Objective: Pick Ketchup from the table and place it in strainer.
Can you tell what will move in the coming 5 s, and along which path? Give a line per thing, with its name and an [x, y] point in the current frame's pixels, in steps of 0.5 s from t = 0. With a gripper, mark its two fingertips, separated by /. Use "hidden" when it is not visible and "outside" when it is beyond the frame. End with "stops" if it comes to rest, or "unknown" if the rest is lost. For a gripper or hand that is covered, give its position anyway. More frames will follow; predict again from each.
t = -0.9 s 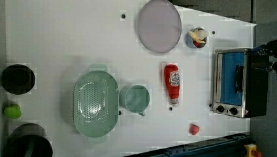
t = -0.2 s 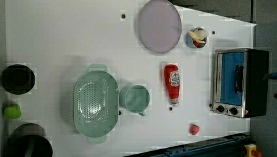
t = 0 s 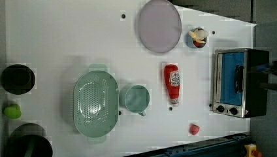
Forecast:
red ketchup bottle: [172, 83] [172, 83] [172, 83] [172, 83] [176, 83] [189, 82] [202, 80] [203, 82] [173, 93] [136, 105] [115, 110]
robot gripper: [250, 70]/[260, 85] [207, 81]/[222, 84] [183, 86]/[199, 85] [173, 87]/[187, 86] [170, 87]/[182, 86] [181, 85]/[194, 85] [193, 83]/[205, 83] [193, 85]/[205, 86] [163, 97]/[176, 99] [125, 108]/[138, 111] [104, 110]/[117, 111]

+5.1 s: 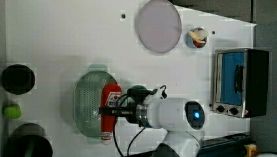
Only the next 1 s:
red ketchup bottle: [110, 111] [99, 106] [97, 103]
robot gripper: [99, 111]/[112, 111] [104, 105]/[118, 106] [141, 89]/[157, 92]

